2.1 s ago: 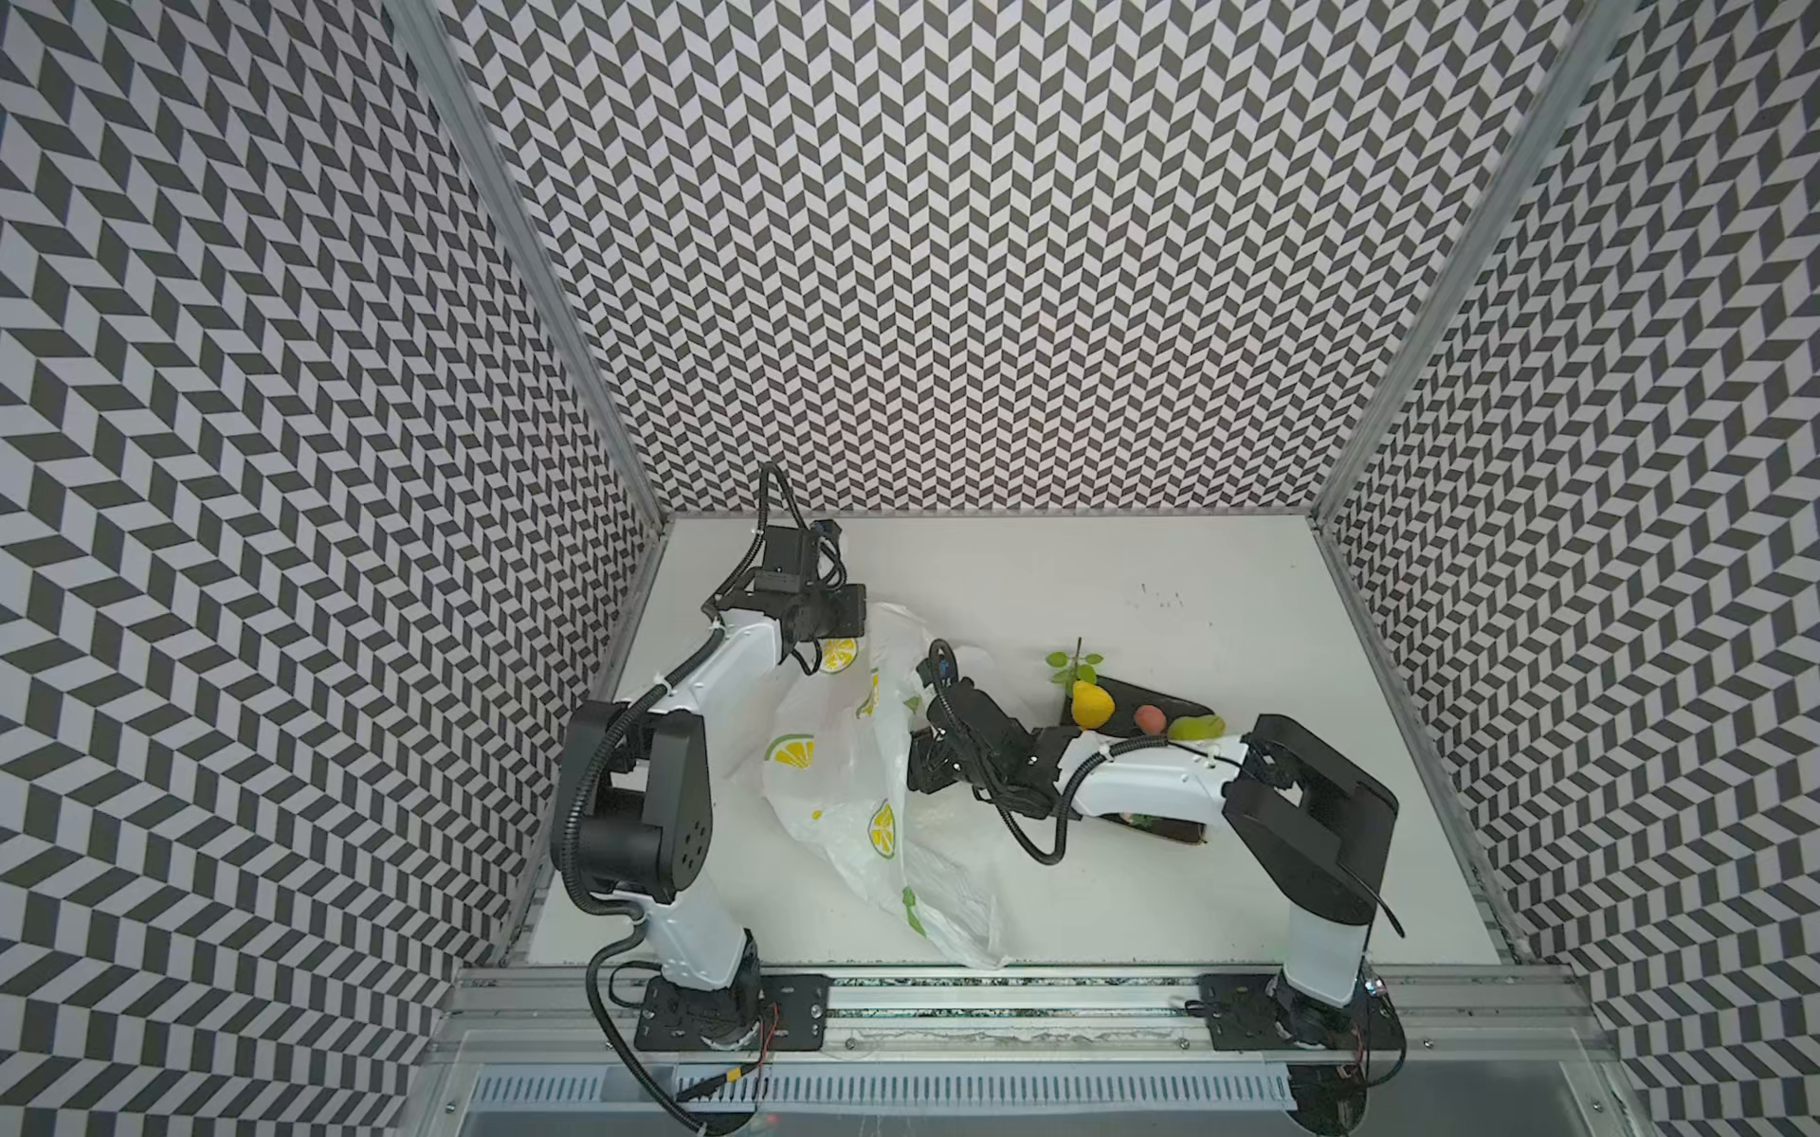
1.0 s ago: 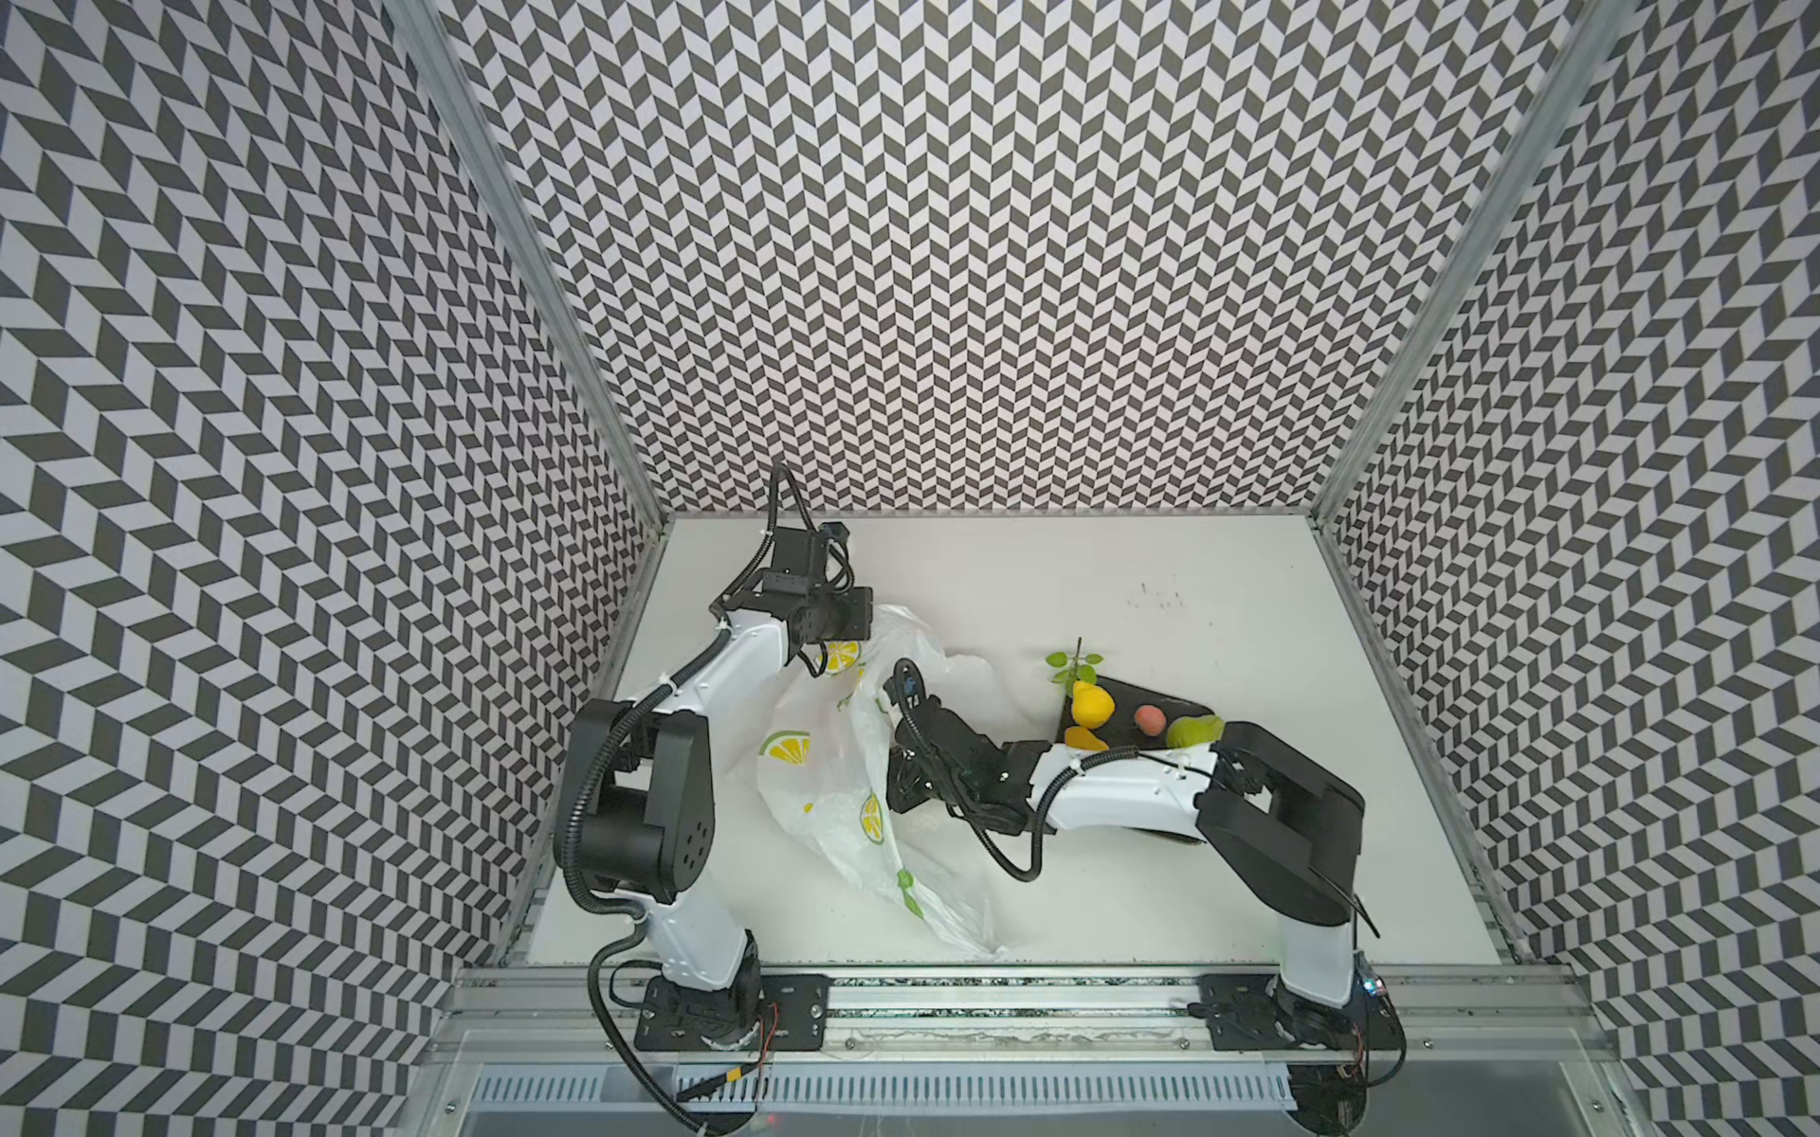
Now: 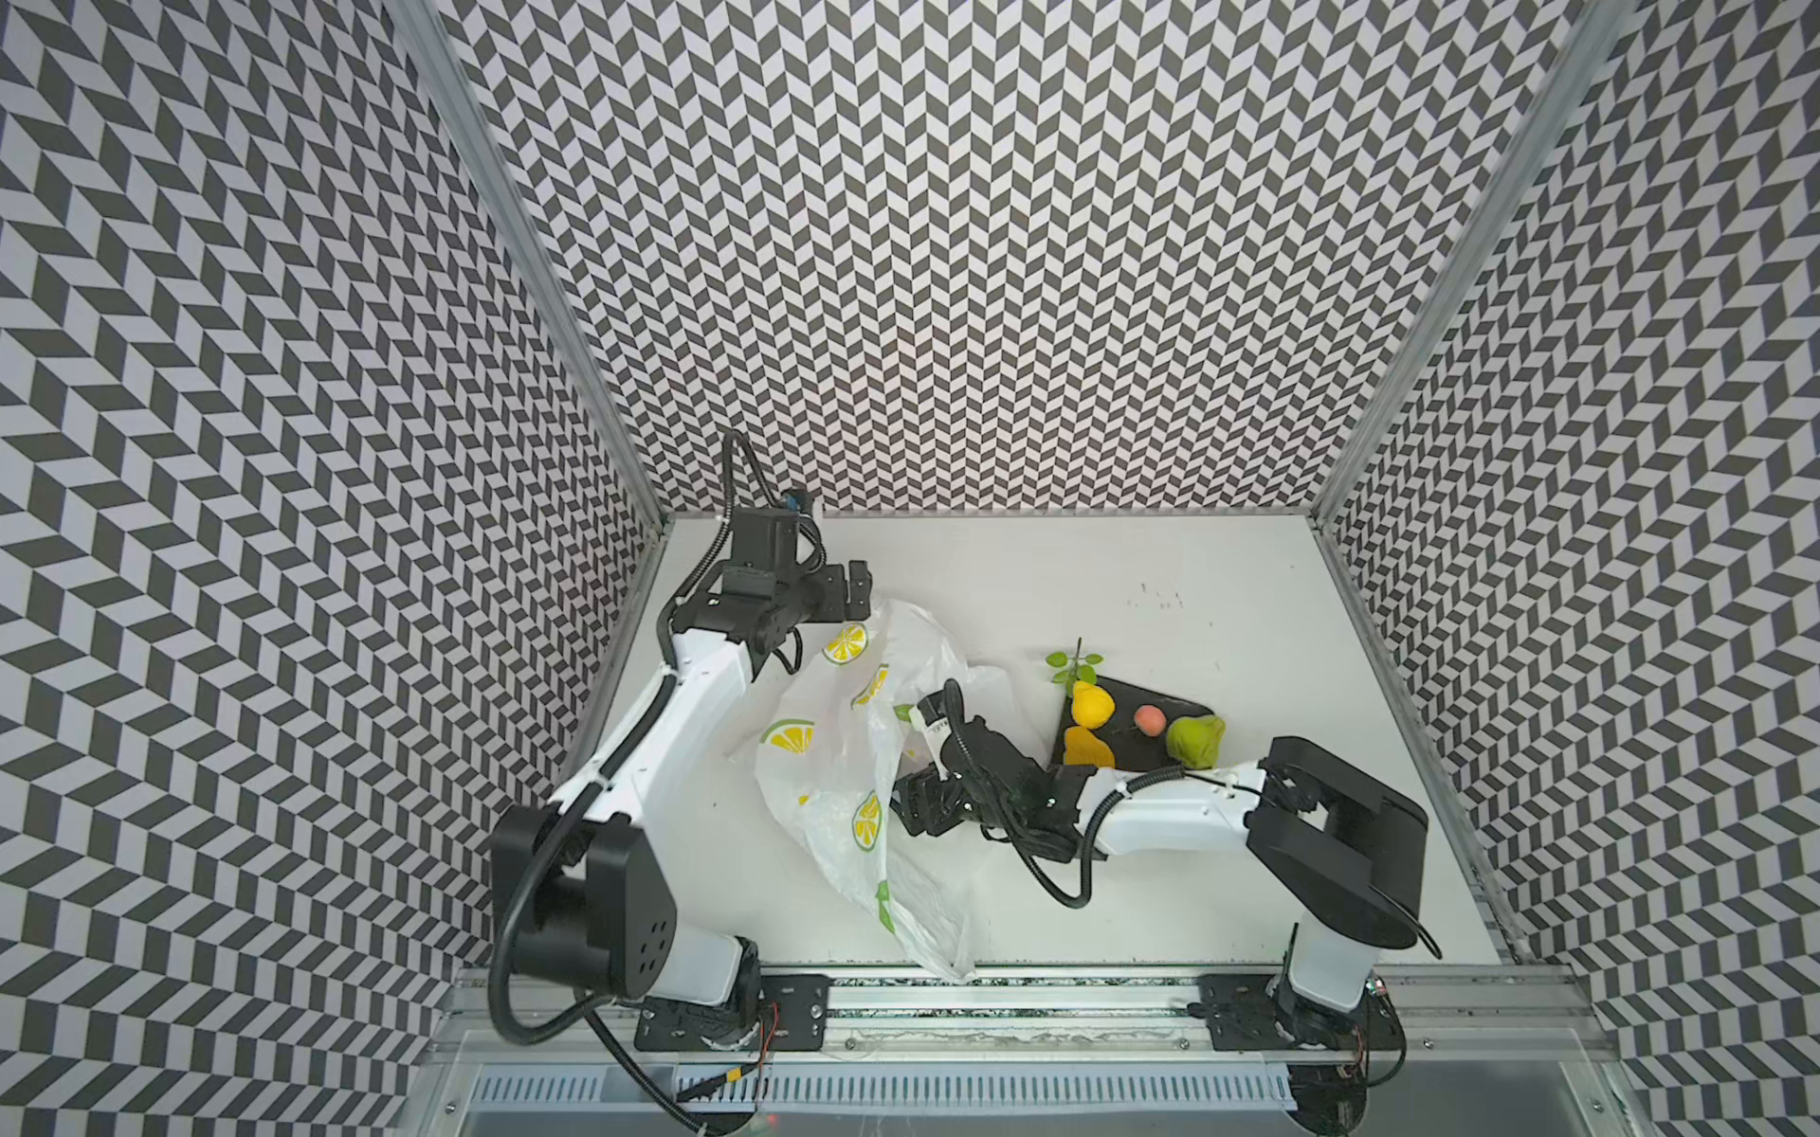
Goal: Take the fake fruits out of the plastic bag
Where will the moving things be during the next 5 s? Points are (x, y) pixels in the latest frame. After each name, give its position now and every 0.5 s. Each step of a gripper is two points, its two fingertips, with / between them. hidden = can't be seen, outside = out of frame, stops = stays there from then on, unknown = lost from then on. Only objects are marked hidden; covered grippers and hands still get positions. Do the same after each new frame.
white plastic bag with lemon print: (873, 762) (893, 765) (902, 763) (915, 758) (916, 749) stops
red-orange fake mango: hidden hidden hidden hidden hidden hidden hidden hidden (966, 775) (1071, 750) (1130, 737)
robot's left gripper: (803, 580)/(872, 580) (846, 694)/(922, 704) (864, 744)/(908, 747) (899, 734)/(901, 735) (907, 717)/(908, 717) (880, 726)/(882, 726) (876, 728)/(878, 727) (888, 720)/(889, 720) stops
robot's right gripper: (884, 792)/(928, 769) (894, 794)/(934, 777) (905, 800)/(940, 786) (877, 799)/(908, 788) (857, 753)/(907, 740) (856, 735)/(902, 727) (860, 738)/(891, 731) (876, 761)/(905, 752) (939, 782)/(968, 771) (1046, 736)/(1079, 732) (1126, 731)/(1159, 737)

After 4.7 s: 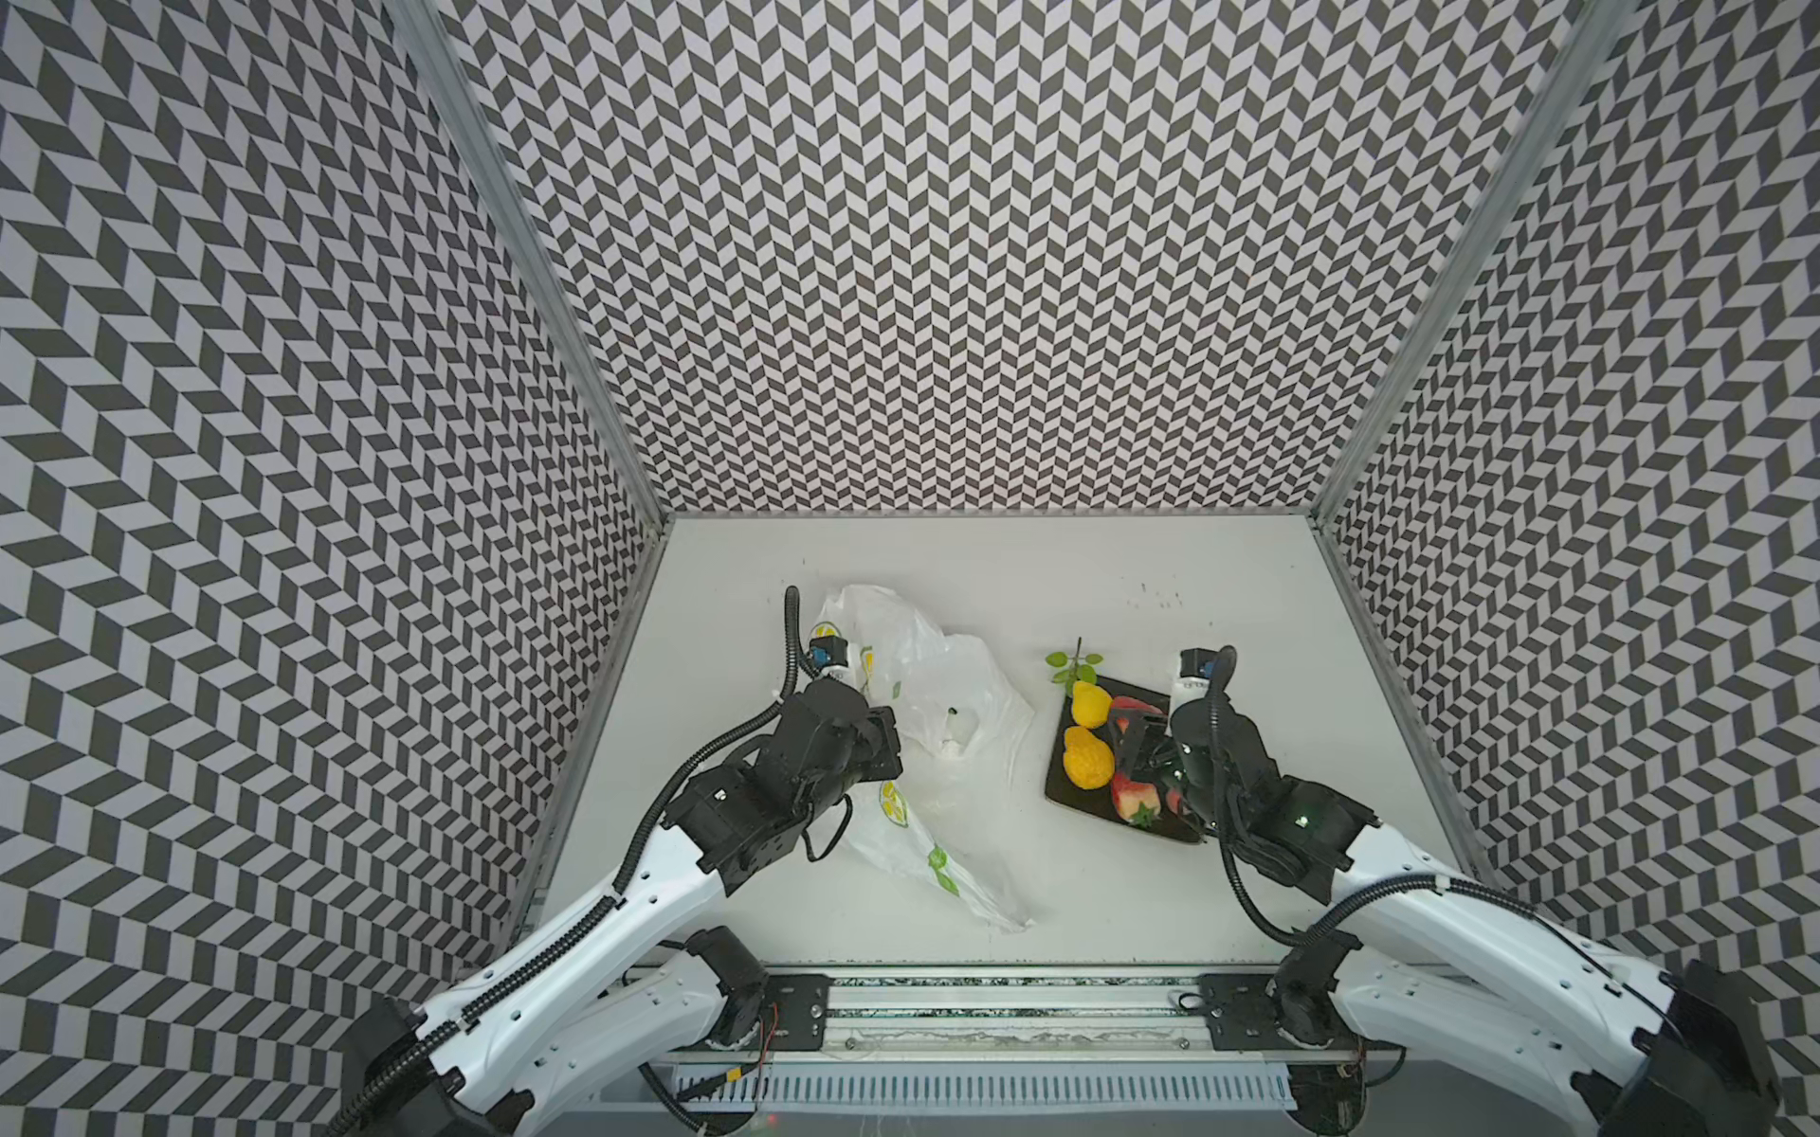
robot's left gripper: (890, 716)/(892, 716) (894, 714)/(896, 714) (895, 714)/(896, 714) (892, 713)/(893, 713) (894, 717)/(896, 716) (913, 705)/(914, 705) (896, 711)/(898, 711) (886, 721)/(888, 721) (828, 707)/(894, 693) (723, 757)/(766, 701) (773, 776)/(788, 747)
robot's right gripper: (1110, 715)/(1143, 719) (1118, 732)/(1152, 737) (1105, 737)/(1154, 743) (1106, 691)/(1142, 691) (928, 784)/(953, 771) (859, 758)/(889, 747) (894, 700)/(948, 693) (916, 691)/(969, 686) (882, 742)/(917, 733) (877, 753)/(909, 741) (870, 767)/(901, 754)

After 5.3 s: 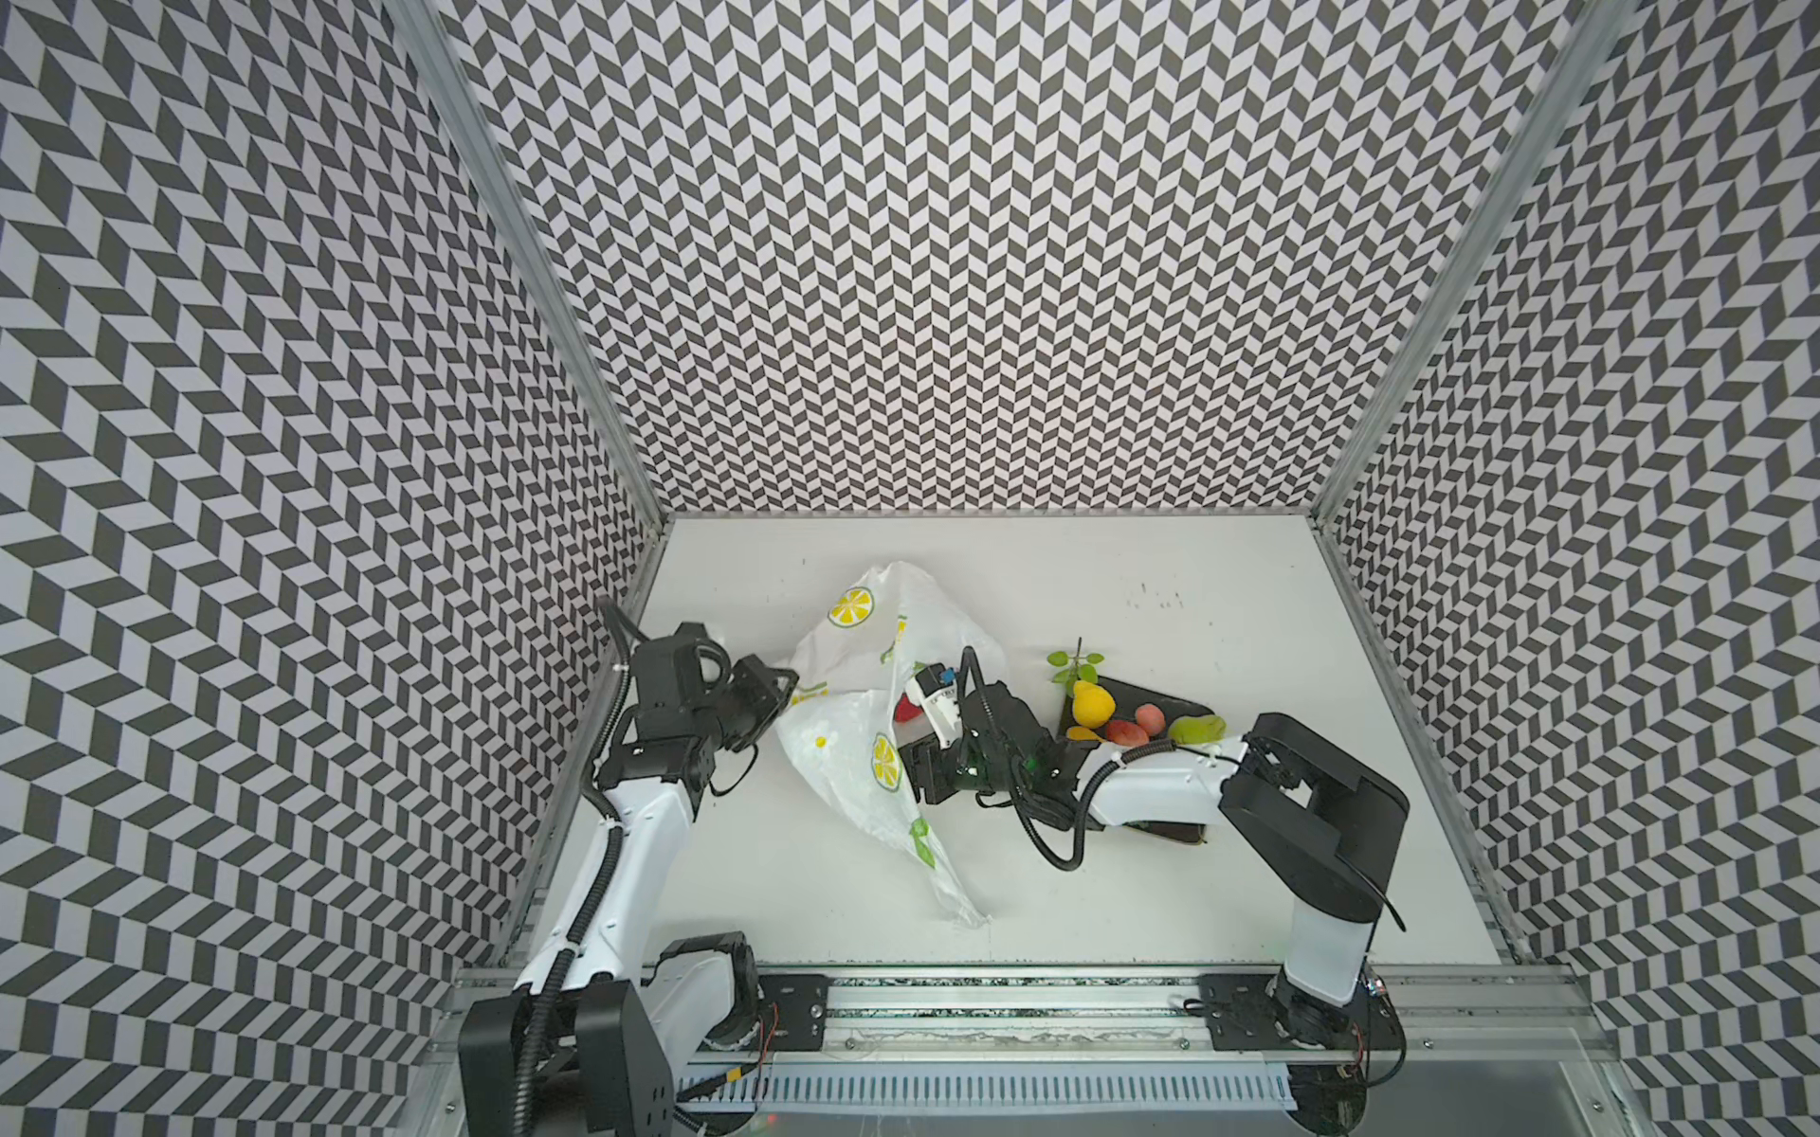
small red fake strawberry: hidden hidden hidden (921, 743) (920, 746) (914, 754) (908, 767) (909, 771) (907, 775) (910, 787) (1005, 761)
robot's left gripper: (795, 678)/(799, 674) (865, 643)/(869, 642) (760, 654)/(822, 626) (798, 704)/(863, 690) (872, 830)/(948, 818) (896, 833)/(898, 832) (869, 838)/(871, 838) (866, 834)/(868, 833) stops
robot's right gripper: (869, 769)/(902, 753) (902, 756)/(948, 741) (903, 759)/(949, 745) (892, 763)/(935, 747) (896, 769)/(938, 754) (893, 774)/(933, 755) (901, 792)/(929, 743) (894, 796)/(911, 743) (903, 801)/(916, 756) (909, 809)/(919, 773) (949, 829)/(962, 791)

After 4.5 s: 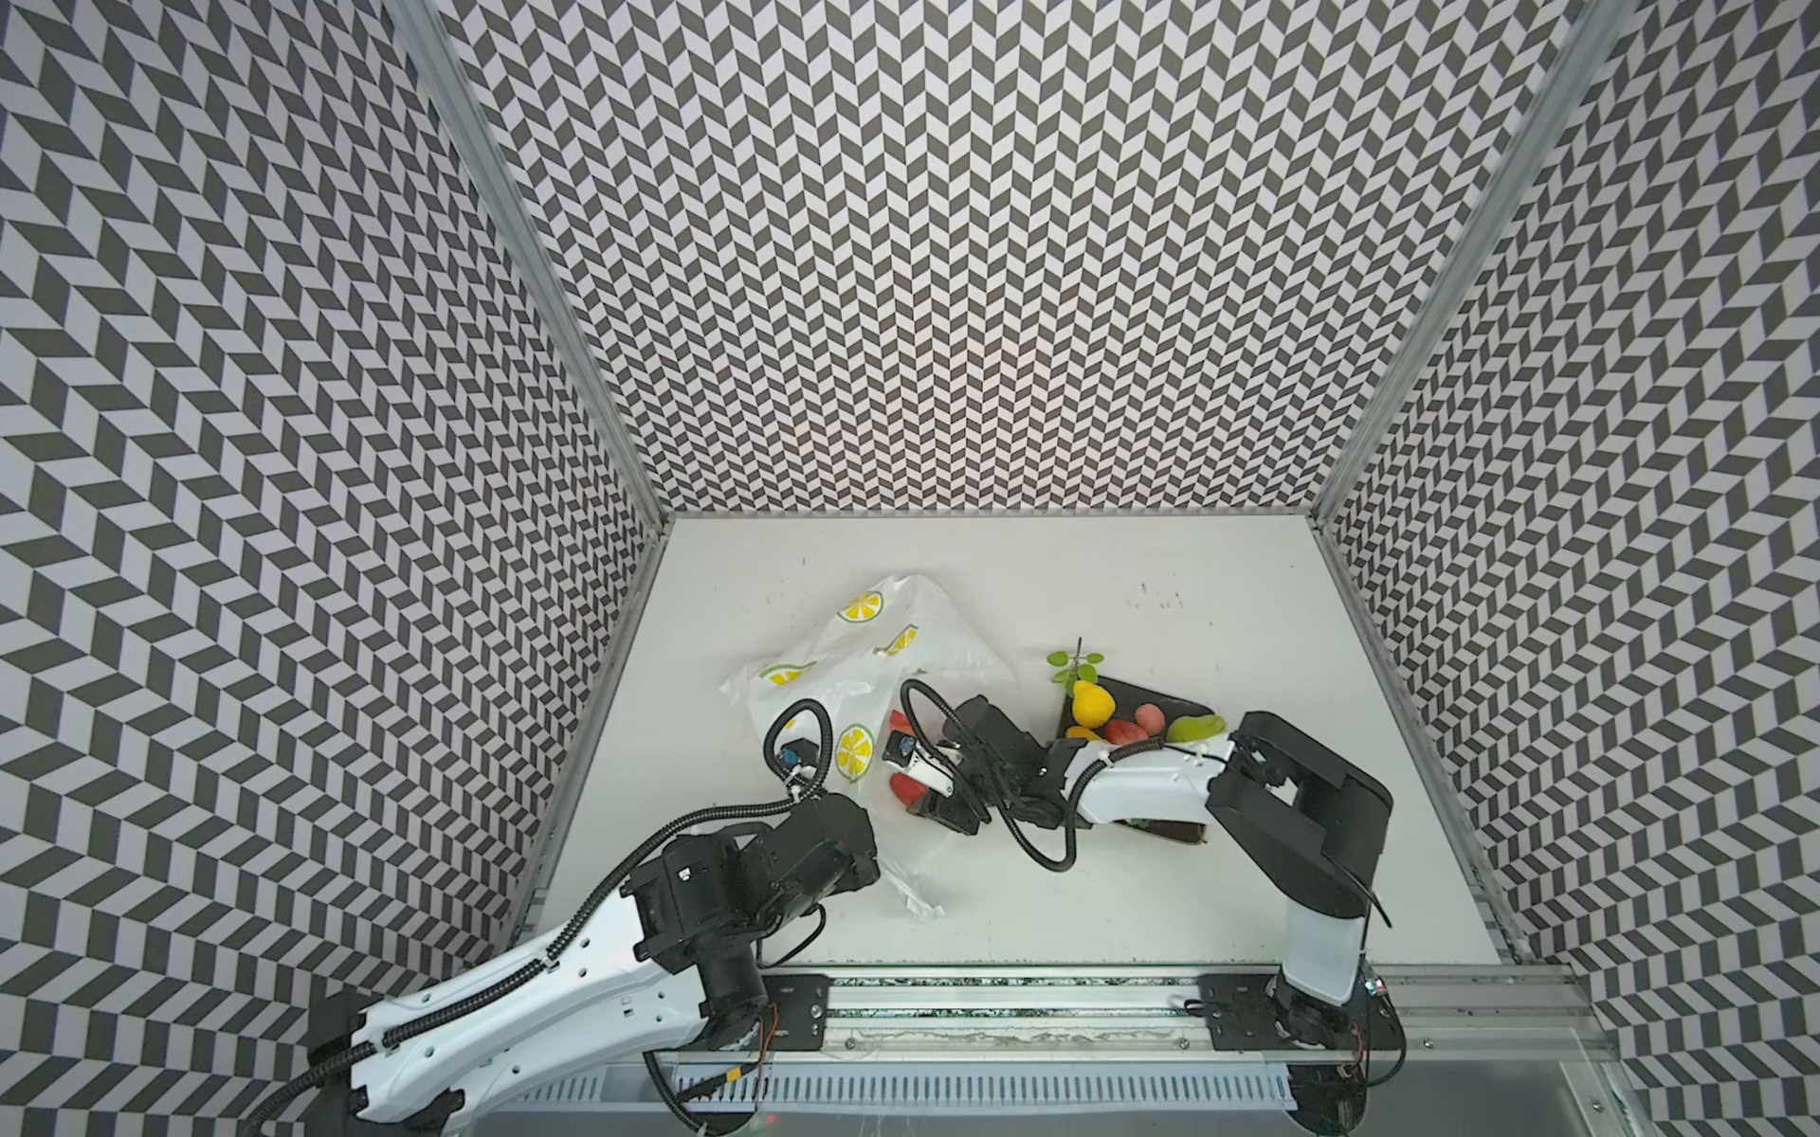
small red fake strawberry: (910, 787) (1005, 761) (1098, 747) (1156, 769) (1160, 767) (1160, 767) hidden (1160, 762) hidden hidden hidden
robot's left gripper: (867, 833)/(869, 832) (866, 823)/(867, 822) (872, 808)/(874, 807) (873, 805)/(874, 805) (861, 816)/(863, 816) (854, 825)/(856, 824) (854, 823)/(856, 823) (856, 816)/(858, 815) (850, 815)/(852, 814) (841, 822)/(843, 821) (799, 830)/(854, 802)
robot's right gripper: (909, 809)/(919, 773) (949, 829)/(962, 791) (1089, 761)/(1122, 755) (1142, 769)/(1177, 779) (1144, 766)/(1182, 780) (1145, 731)/(1194, 747) (976, 789)/(1005, 774) (921, 775)/(960, 760) (917, 764)/(943, 753) (958, 748)/(960, 747) (959, 714)/(960, 713)

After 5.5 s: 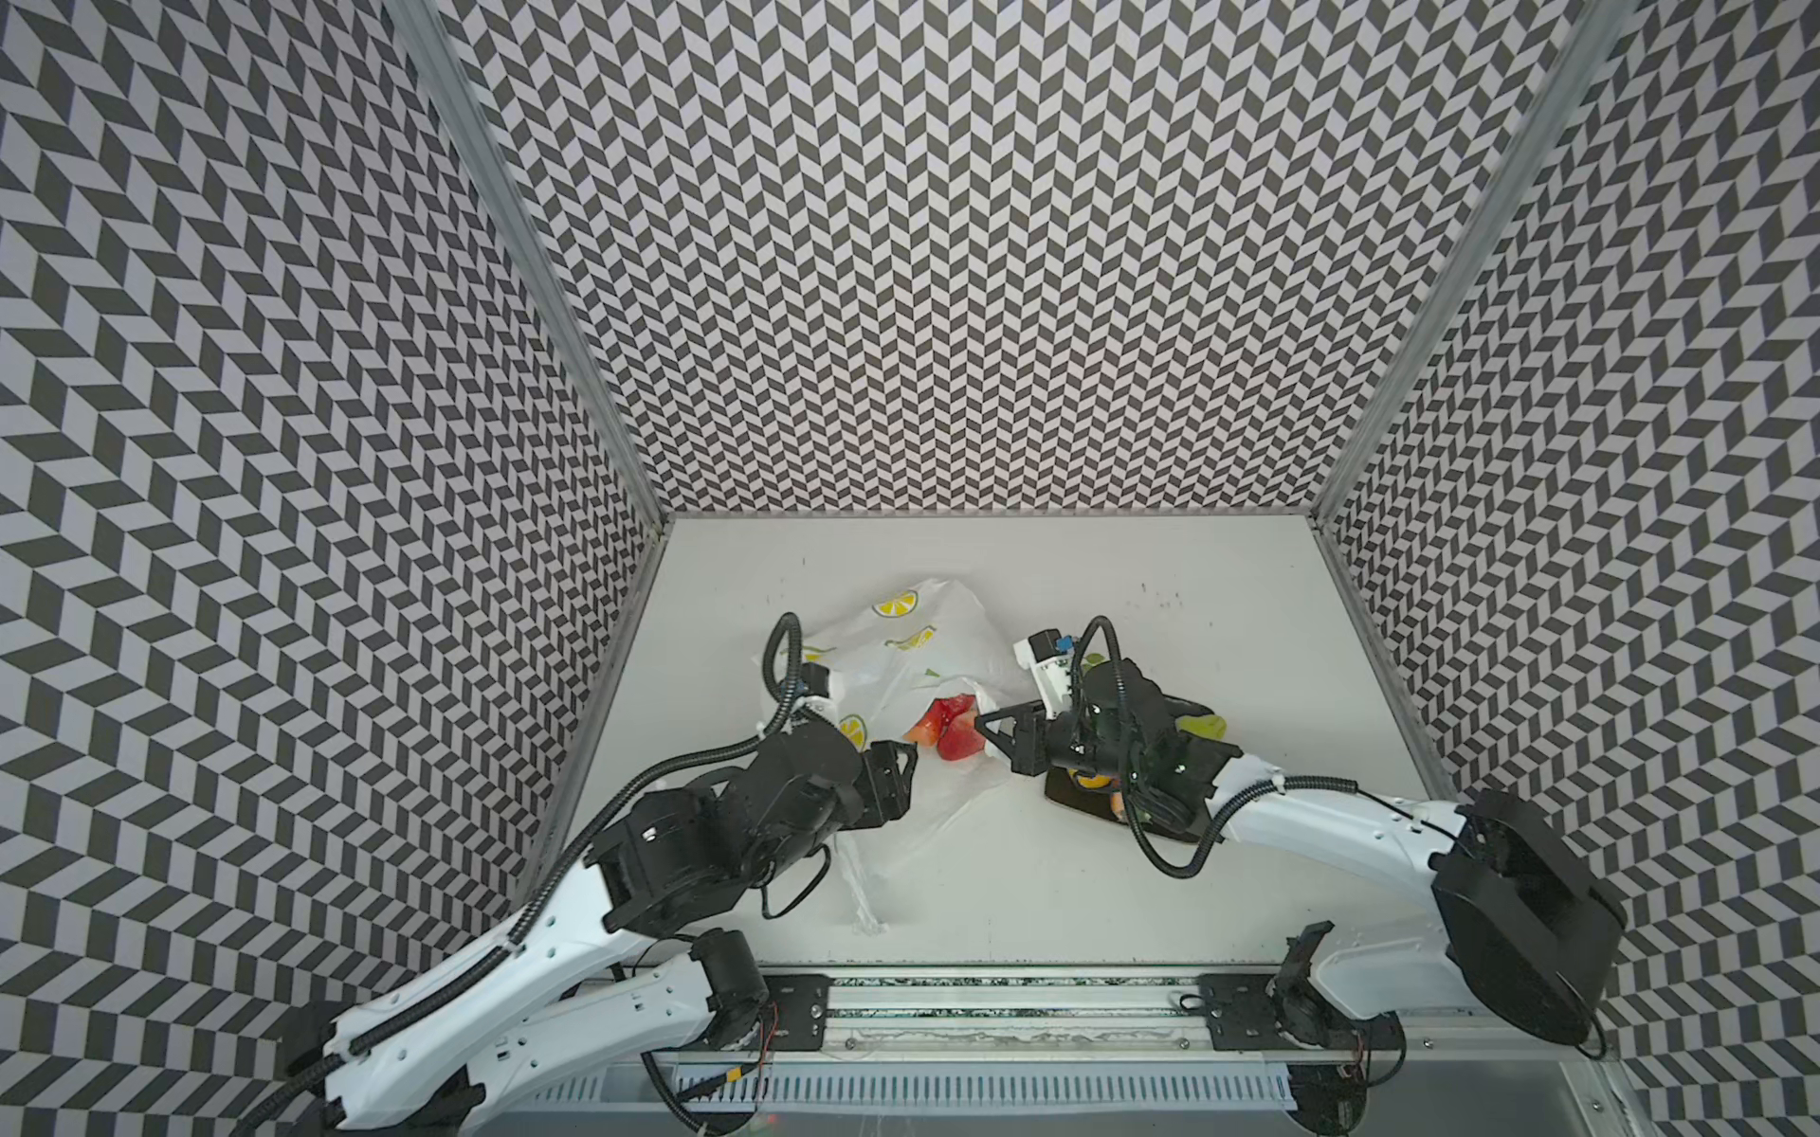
white plastic bag with lemon print: (893, 711) (888, 705) (893, 682) (904, 654) (929, 634) (938, 623) (925, 626) (930, 627) (945, 621) stops
large red and yellow fake fruit: (950, 728) (950, 728) (944, 713) (944, 699) hidden hidden hidden hidden (987, 685) hidden hidden
robot's left gripper: (857, 761)/(916, 753) (885, 766)/(939, 765) (883, 717)/(939, 717) (907, 688)/(957, 692) (932, 673)/(969, 674) (943, 671)/(961, 672) (924, 699)/(943, 702) (946, 678)/(978, 695) (985, 644)/(1026, 680) (993, 646)/(1039, 679) (970, 670)/(1007, 692)

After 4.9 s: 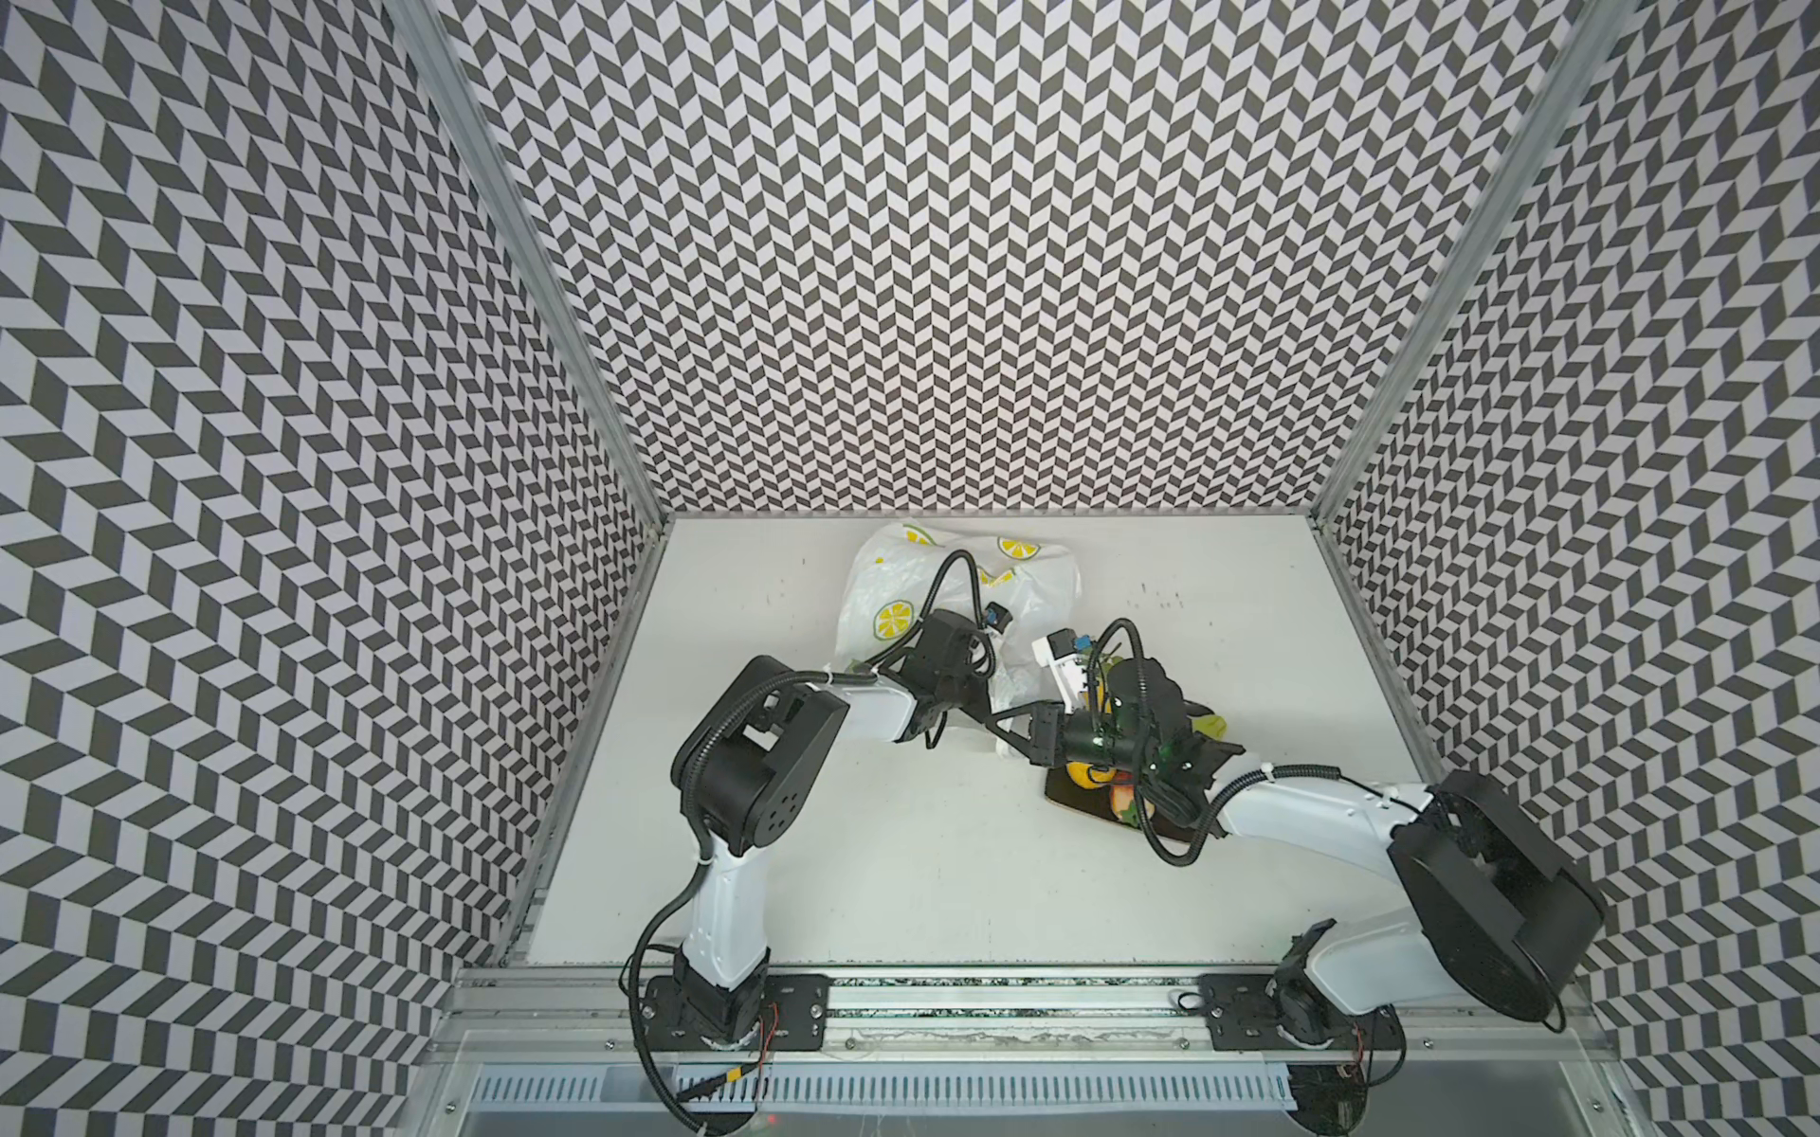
white plastic bag with lemon print: (955, 617) (933, 624) (925, 625) stops
large red and yellow fake fruit: hidden (941, 742) (909, 742) (847, 706) (933, 712) hidden hidden hidden hidden hidden hidden
robot's left gripper: (982, 665)/(1018, 688) (933, 706)/(972, 723) (886, 721)/(931, 726) (823, 691)/(871, 688) (905, 681)/(954, 690) (1056, 694)/(1103, 709) (1102, 683)/(1148, 695) (1097, 696)/(1143, 705) (1096, 701)/(1144, 711) (1084, 686)/(1153, 701) (1074, 626)/(1151, 644)
robot's right gripper: (985, 724)/(986, 723) (979, 725)/(980, 725) (958, 715)/(959, 715) (924, 743)/(929, 742) (1011, 713)/(1037, 705) (1146, 731)/(1172, 726) (1152, 738)/(1181, 734) (1157, 739)/(1184, 735) (1152, 746)/(1179, 741) (1149, 749)/(1176, 744) (1136, 749)/(1164, 744)

